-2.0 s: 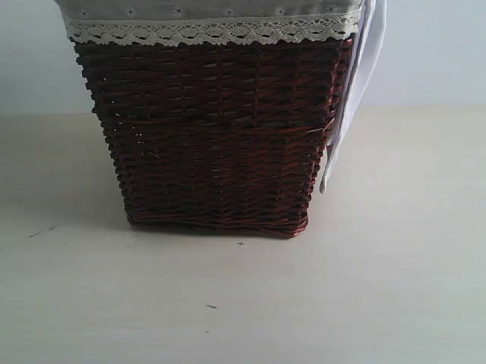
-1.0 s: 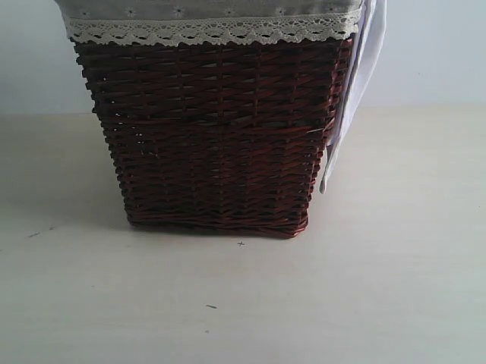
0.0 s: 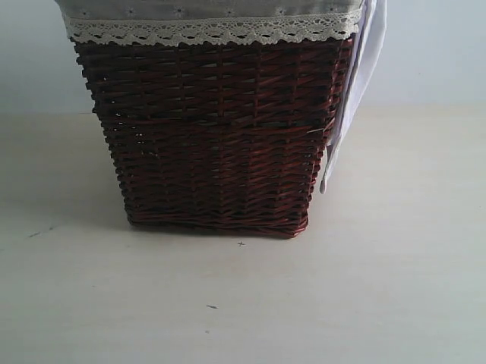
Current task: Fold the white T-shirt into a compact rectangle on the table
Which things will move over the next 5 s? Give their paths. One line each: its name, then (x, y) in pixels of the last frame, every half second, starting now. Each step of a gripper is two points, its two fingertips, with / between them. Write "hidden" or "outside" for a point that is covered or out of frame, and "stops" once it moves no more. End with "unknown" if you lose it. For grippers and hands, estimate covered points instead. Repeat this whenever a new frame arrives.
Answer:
brown wicker basket: (213, 110) (213, 110) (213, 110) (197, 108) (197, 108) (233, 113) (270, 117) (305, 118) (294, 119) (283, 119) (283, 119)
white T-shirt with red lettering: (358, 70) (358, 70) (355, 74) (340, 88) (439, 27) (453, 16) (468, 6) hidden hidden hidden hidden
robot's right gripper: outside (372, 42)/(421, 33) (349, 53)/(393, 46) (339, 70)/(355, 66) outside outside stops

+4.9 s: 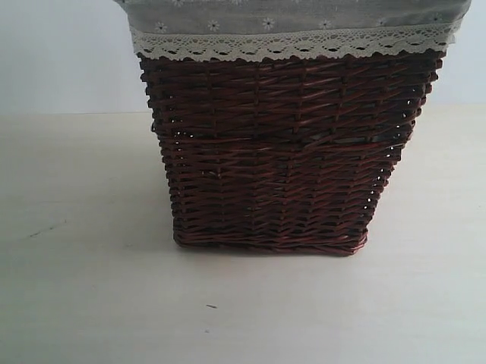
brown wicker basket: (283, 119) (283, 119) (283, 119) (283, 119) (283, 119) (283, 119) (283, 119) (283, 119) (283, 119) (268, 120) (251, 118)
white T-shirt with red lettering: hidden hidden (444, 153) (444, 153) (444, 153) (443, 156) (443, 160) (440, 166) (435, 187) (428, 210) (423, 218)
robot's right gripper: outside outside outside (467, 132)/(468, 132) (452, 189)/(453, 189) (480, 226)/(480, 226) (462, 176)/(463, 176) (476, 214)/(477, 214) (466, 267)/(466, 267) (404, 287)/(404, 287) (399, 232)/(399, 232)

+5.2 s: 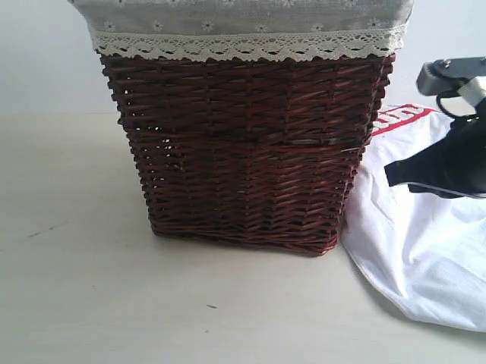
brown wicker basket: (246, 116) (251, 111) (249, 94) (229, 85) stops
white T-shirt with red lettering: (421, 217) (421, 217) (421, 217) (421, 217) (421, 217) (421, 217) (393, 222) (323, 234) (269, 246) (280, 253) (290, 260)
robot's right gripper: (408, 186)/(408, 186) (328, 179)/(328, 179) (281, 108)/(281, 108) (273, 91)/(273, 91) (297, 126)/(303, 124) (372, 312)/(396, 293) (387, 316)/(389, 315) (230, 191)/(232, 191) (203, 109)/(232, 106) (408, 136)/(457, 119) (437, 228)/(476, 227)

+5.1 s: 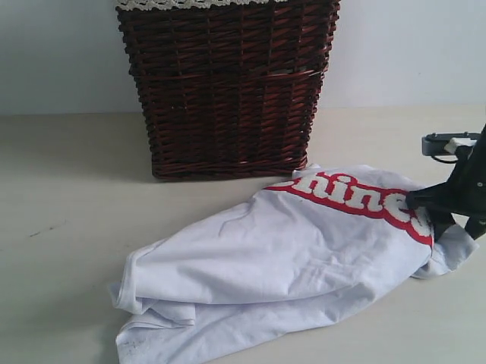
white T-shirt with red lettering: (292, 262) (299, 263) (317, 267) (345, 273) (358, 270) (358, 276) (357, 281) stops
robot's left gripper: outside outside outside outside outside outside outside outside outside outside (155, 250)/(179, 262)
robot's right gripper: (428, 239)/(466, 239) (466, 248)/(469, 248) (484, 192)/outside outside (401, 122)/(403, 122) outside outside (482, 132)/outside (461, 115)/(477, 116) stops

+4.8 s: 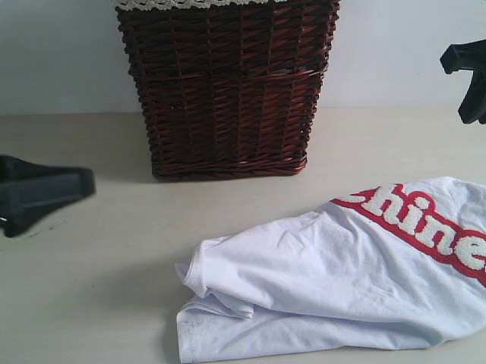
white T-shirt with red lettering: (357, 281) (357, 281) (358, 279) (325, 264) (292, 249) (292, 250) (290, 255) (285, 265) (286, 264) (287, 264) (292, 260)
robot's left gripper: (63, 181)/(94, 181) (187, 262)/(217, 287) (224, 263)/(226, 265) (68, 76)/(114, 90) (120, 173)/(160, 184) (131, 210)/(168, 224) (221, 268)/(221, 268) (212, 233)/(213, 233) (198, 234)/(198, 234) stops
robot's right gripper: (459, 118)/(475, 119) (456, 114)/(472, 115) (454, 115)/(469, 116) (451, 118)/(467, 119) (482, 175)/outside (421, 231)/(441, 234) (336, 220)/(337, 220) (338, 256)/(352, 250) (424, 227)/(467, 215) (391, 242)/(427, 249) (366, 244)/(387, 250)

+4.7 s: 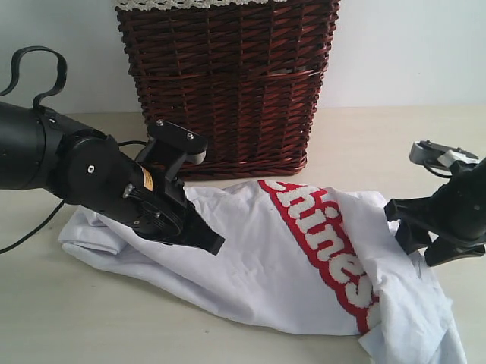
white T-shirt with red lettering: (287, 264) (295, 258) (308, 245) (334, 215) (350, 170) (368, 159) (412, 236) (428, 217) (383, 223) (328, 287) (296, 318)
robot's left gripper: (198, 233)/(198, 234) (198, 232)/(199, 232) (199, 231)/(199, 232) (215, 269)/(221, 280) (216, 254)/(231, 282) (221, 238)/(239, 263) (237, 245)/(256, 279) (359, 223)/(389, 269) (189, 97)/(230, 141) (146, 76)/(184, 159) (214, 205)/(231, 259)
robot's right gripper: (388, 256)/(424, 263) (375, 234)/(378, 235) (457, 183)/(459, 183) (479, 96)/(480, 96) outside outside outside outside (422, 34)/(423, 32) (305, 272)/(304, 268) (316, 283)/(315, 280)

